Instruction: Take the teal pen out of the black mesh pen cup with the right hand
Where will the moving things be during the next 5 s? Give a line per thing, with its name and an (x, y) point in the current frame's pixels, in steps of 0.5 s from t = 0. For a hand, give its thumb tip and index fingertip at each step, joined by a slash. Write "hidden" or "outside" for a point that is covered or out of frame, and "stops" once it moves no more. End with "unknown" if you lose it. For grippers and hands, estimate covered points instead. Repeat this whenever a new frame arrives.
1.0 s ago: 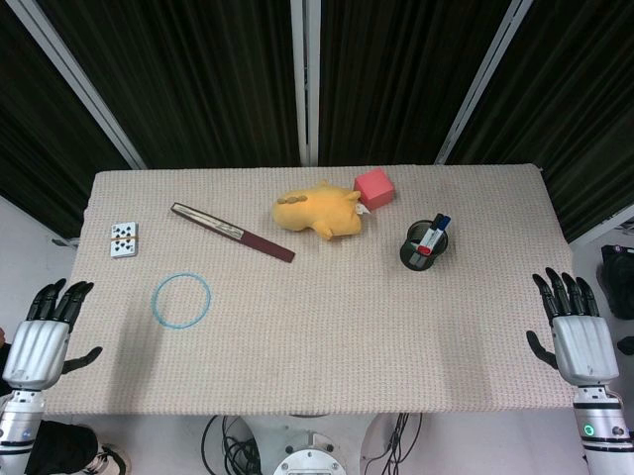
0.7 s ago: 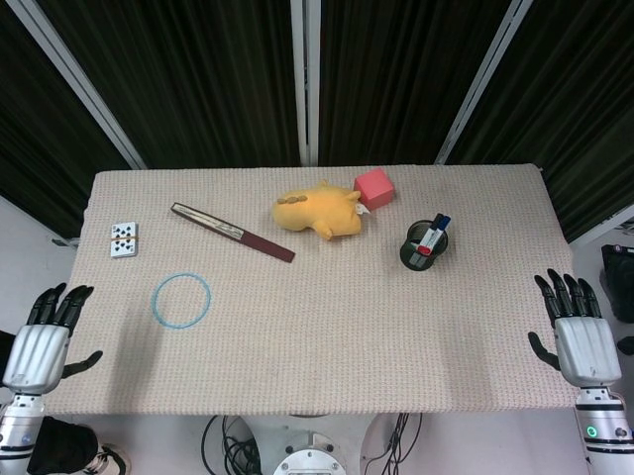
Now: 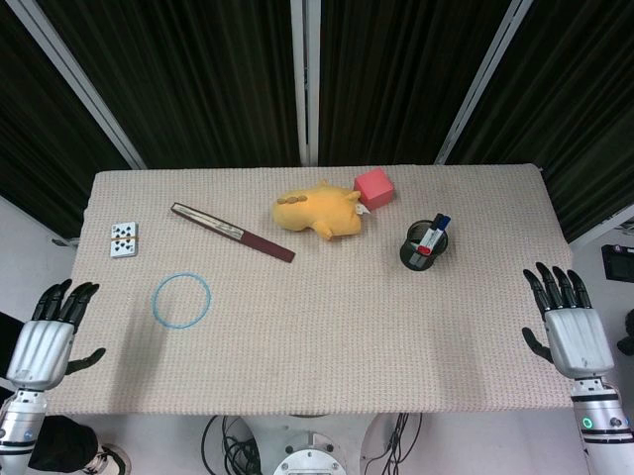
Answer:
teal pen with red cap: (419, 253) (419, 253) (419, 253) (419, 253) (419, 253) (420, 253) (422, 249) (436, 244) (422, 264) (392, 295) (397, 306)
right hand: (524, 329)/(525, 270) (474, 278)/(456, 222) (429, 251)/(418, 215) (424, 253)/(415, 229) (420, 254)/(411, 236) (420, 253)/(412, 237) (423, 252)/(415, 233) (432, 248)/(425, 229) (413, 271)/(404, 254) (383, 301)/(376, 284) (417, 309)/(409, 284)

